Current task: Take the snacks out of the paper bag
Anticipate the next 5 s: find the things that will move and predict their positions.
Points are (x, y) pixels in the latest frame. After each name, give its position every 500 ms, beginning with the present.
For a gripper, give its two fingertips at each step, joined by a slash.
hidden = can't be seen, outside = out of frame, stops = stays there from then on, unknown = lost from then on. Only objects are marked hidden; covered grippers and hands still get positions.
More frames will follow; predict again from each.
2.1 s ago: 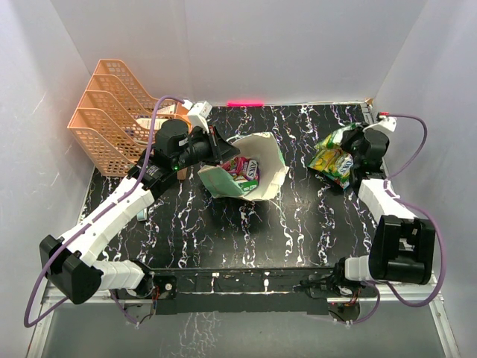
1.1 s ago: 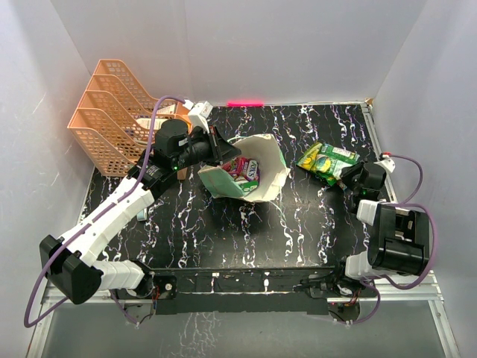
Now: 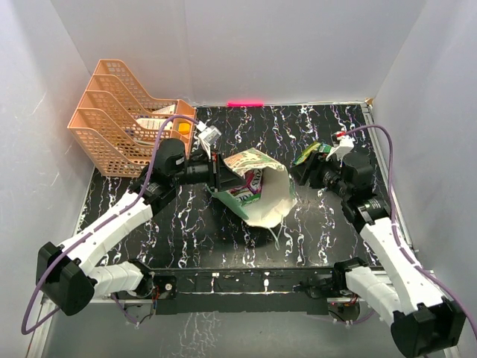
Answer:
green printed paper bag: (254, 187) (251, 191) (251, 192) (250, 192) (249, 192) (248, 192) (246, 192) (242, 190) (238, 188) stops
purple candy packet: (247, 183) (245, 189) (245, 190) (244, 191) (242, 190) (243, 189) (244, 189) (243, 191) stops
green-yellow candy packet: (245, 195) (241, 199) hidden hidden hidden hidden (238, 198) (236, 198) hidden hidden hidden
robot's left gripper: (246, 181)/(246, 181) (247, 180)/(247, 181) (246, 179)/(247, 179) (247, 177)/(248, 177) (246, 176)/(246, 177) (246, 176)/(247, 176) (241, 171)/(242, 171) stops
robot's right gripper: (290, 168)/(305, 169) (276, 187)/(283, 185) (249, 205)/(259, 205) (245, 196)/(260, 201) (238, 178)/(252, 186) (245, 174)/(247, 175) (241, 170)/(242, 170) (249, 182)/(250, 183) (251, 189)/(258, 194) (241, 183)/(252, 191) (244, 182)/(246, 183)

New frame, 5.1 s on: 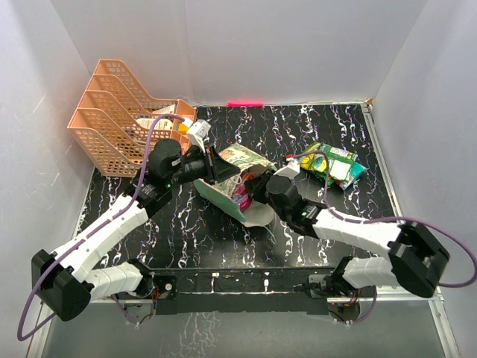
purple candy packet: (245, 193) (269, 177) (300, 168) (319, 161) (333, 155) (342, 153) (339, 158) (339, 161) stops
green-yellow candy packet: hidden (233, 188) (233, 189) (233, 190) (233, 191) (233, 191) (233, 191) (233, 191) (233, 192) (232, 196) (226, 199)
purple candy packet: hidden (237, 173) (237, 174) (237, 175) (237, 176) (237, 177) (237, 177) (237, 177) (238, 179) (238, 183) (237, 187)
robot's left gripper: (239, 168)/(239, 168) (230, 166)/(231, 166) (221, 165)/(221, 165) (225, 167)/(226, 167) (226, 167)/(227, 167) (227, 167)/(227, 167) (227, 166)/(228, 166) (228, 167)/(228, 167) (229, 166)/(229, 166) (236, 181)/(236, 181) (227, 182)/(228, 183)
robot's right gripper: (247, 181)/(249, 182) (273, 170)/(276, 170) (310, 163)/(313, 164) (347, 131)/(349, 132) (352, 145)/(353, 146) (353, 149)/(354, 150) (353, 159)/(354, 161) (352, 161)/(357, 169) (356, 167)/(368, 182) (300, 167)/(315, 169) (256, 208)/(263, 193)

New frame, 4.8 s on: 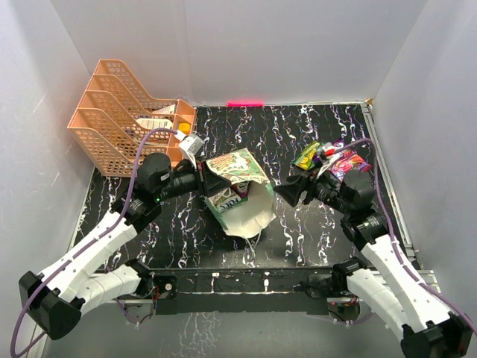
green printed paper bag: (240, 193) (237, 194) (236, 193) (234, 194) (235, 195) (233, 195) (226, 200) (227, 205) (214, 197) (206, 194) (209, 198)
green-yellow candy packet: (227, 198) (225, 199) (224, 199) (222, 202) (221, 203) (218, 203) (219, 206) (232, 205) (232, 192) (239, 182) (257, 178)
purple candy packet: (237, 186) (236, 188) (236, 189) hidden hidden (236, 191) (223, 190) (226, 187) (214, 186) (207, 188) (210, 193)
robot's left gripper: (230, 182)/(230, 182) (227, 182)/(227, 183) (225, 186)/(226, 186) (224, 187)/(225, 187) (229, 182)/(230, 182) (225, 182)/(225, 182) (214, 180)/(214, 180) (222, 178)/(223, 178) (197, 161)/(198, 161) (202, 163)/(203, 163) (205, 170)/(206, 171)
robot's right gripper: (275, 186)/(287, 177) (247, 233)/(249, 213) (239, 232)/(237, 213) (228, 219)/(226, 201) (224, 216)/(222, 197) (221, 207)/(221, 205) (226, 214)/(227, 211) (231, 204)/(232, 202) (234, 191)/(235, 189) (225, 185)/(227, 184) (247, 190)/(248, 188)

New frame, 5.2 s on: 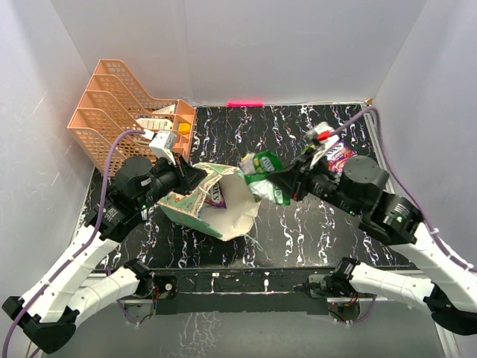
green printed paper bag: (211, 201) (213, 202) (217, 205) (219, 207) (219, 205) (217, 204) (215, 205) (213, 209) (212, 212) (210, 209) (211, 207)
green-yellow candy packet: (265, 177) hidden hidden (315, 206) (313, 204) hidden (315, 199) stops
purple candy packet: (212, 195) (214, 197) (216, 200) (217, 202) (216, 202) (215, 200) (215, 201) (214, 205) (214, 207) hidden hidden
robot's left gripper: (205, 171)/(206, 171) (208, 174)/(209, 174) (223, 192)/(223, 192) (226, 202)/(226, 203) (221, 205)/(221, 205) (207, 194)/(208, 194) stops
robot's right gripper: (267, 174)/(269, 172) (305, 172)/(308, 172) (322, 196)/(325, 196) (309, 194)/(316, 195) (277, 175)/(303, 174) (238, 230)/(242, 221) (207, 245)/(210, 239) (213, 234)/(217, 222) (220, 226)/(221, 214) (205, 218)/(208, 201) (208, 205)/(211, 195)

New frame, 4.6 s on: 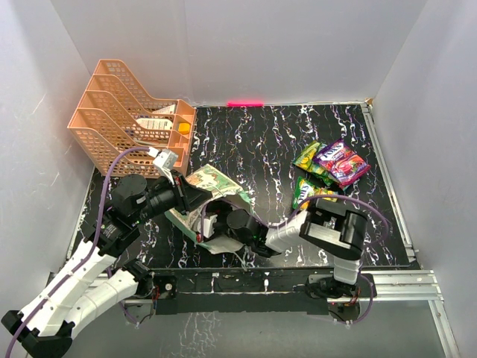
purple candy packet: hidden hidden hidden hidden (219, 220) (241, 205) (254, 197) hidden hidden (318, 191) (314, 191)
robot's left gripper: (211, 193)/(212, 193) (208, 193)/(209, 193) (207, 192)/(207, 193) (207, 192)/(208, 192) (202, 191)/(203, 191) (199, 191)/(200, 191) (197, 191)/(198, 192) (195, 191)/(196, 192) stops
robot's right gripper: (204, 217)/(208, 201) (209, 203)/(211, 196) (213, 203)/(213, 202) (222, 209)/(223, 208) (231, 214)/(231, 212) (244, 202)/(245, 201) (293, 172)/(295, 171) (322, 171)/(324, 171) (320, 182)/(322, 181) (314, 192)/(315, 191) (309, 199)/(310, 198)

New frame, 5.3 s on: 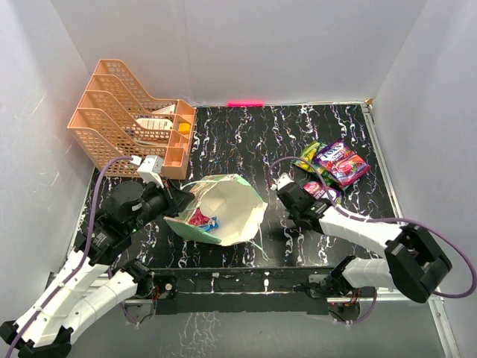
green printed paper bag: (218, 210) (219, 211) (221, 213) (223, 216) (214, 224) (214, 224) (211, 220) (206, 213) (203, 213) (203, 212) (200, 208)
purple candy packet: (315, 194) (316, 195) (310, 194) (304, 193) stops
robot's left gripper: (193, 194)/(194, 194) (195, 194)/(195, 194) (210, 199)/(211, 199) (215, 206)/(215, 207) (217, 199)/(218, 200) (213, 202)/(214, 202) (213, 205)/(213, 205) (211, 205)/(211, 205) (200, 207)/(200, 207) (203, 209)/(204, 209) (205, 212)/(205, 213)
robot's right gripper: (314, 204)/(315, 203) (306, 213)/(316, 202) (276, 196)/(284, 185) (249, 230)/(249, 227) (207, 269)/(207, 266) (215, 246)/(216, 238) (215, 244)/(215, 234) (198, 243)/(199, 227) (199, 243)/(200, 226) (195, 232)/(193, 219) (190, 222)/(187, 208)

